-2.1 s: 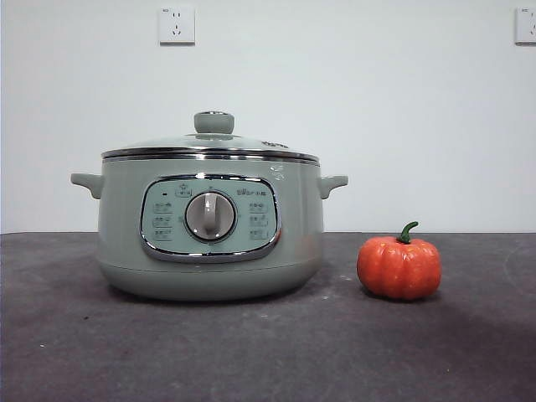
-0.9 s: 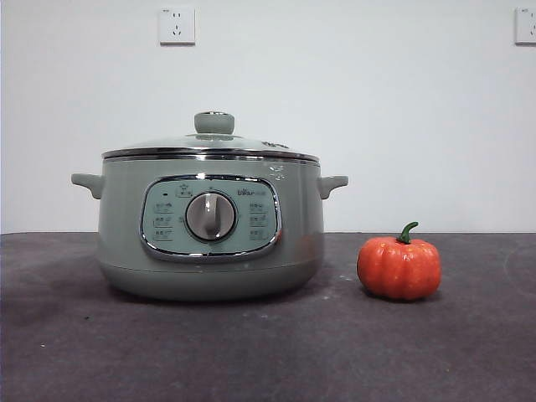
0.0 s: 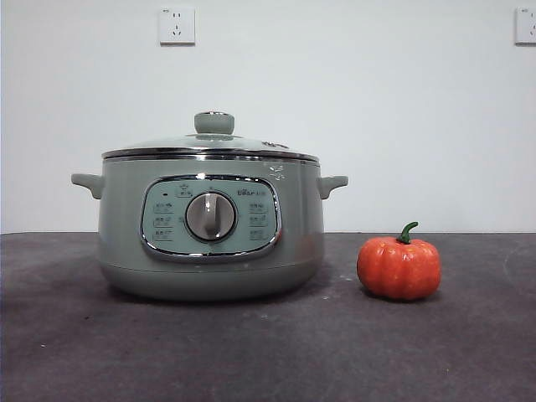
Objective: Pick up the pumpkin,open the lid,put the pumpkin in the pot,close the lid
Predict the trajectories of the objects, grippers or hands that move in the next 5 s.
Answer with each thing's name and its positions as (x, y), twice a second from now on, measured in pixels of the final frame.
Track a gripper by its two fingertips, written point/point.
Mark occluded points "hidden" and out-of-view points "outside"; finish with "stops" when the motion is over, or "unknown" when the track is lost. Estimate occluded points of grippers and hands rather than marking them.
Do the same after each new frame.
orange pumpkin: (399, 265) (399, 265) (399, 265) (398, 225) (420, 135) (454, 30) (459, 15) (458, 14) (458, 14) (385, 22) (247, 114)
glass pot lid with green knob: (211, 141) (211, 141) (211, 141) (211, 141) (211, 141) (211, 141) (211, 141) (211, 141) (207, 131) (130, 19) hidden
left gripper: outside outside outside outside outside (167, 84)/(214, 59) (192, 126)/(244, 111) (203, 132)/(236, 126) (196, 116)/(228, 110) outside outside
right gripper: outside (389, 134)/(456, 161) (364, 248)/(431, 251) (365, 236)/(437, 235) (385, 138)/(458, 148) (414, 23)/(492, 49) (419, 7)/(497, 34) (418, 6)/(497, 34) (418, 6)/(497, 33) (346, 12)/(419, 43) (215, 114)/(277, 129)

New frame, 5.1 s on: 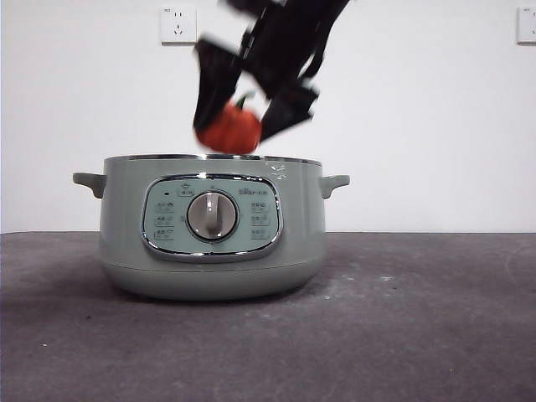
glass pot lid with green knob: hidden hidden hidden (115, 0) (166, 61) (199, 117) (208, 136) (210, 139) stops
left gripper: outside outside outside outside (183, 71)/(218, 65) (192, 102)/(225, 97) (201, 126)/(233, 122) (203, 130)/(235, 126) (199, 129)/(240, 120) (164, 72)/(211, 48) (142, 34)/(191, 1)
right gripper: (198, 129)/(259, 142) (198, 198)/(256, 205) (198, 185)/(254, 191) outside outside outside outside outside outside outside outside

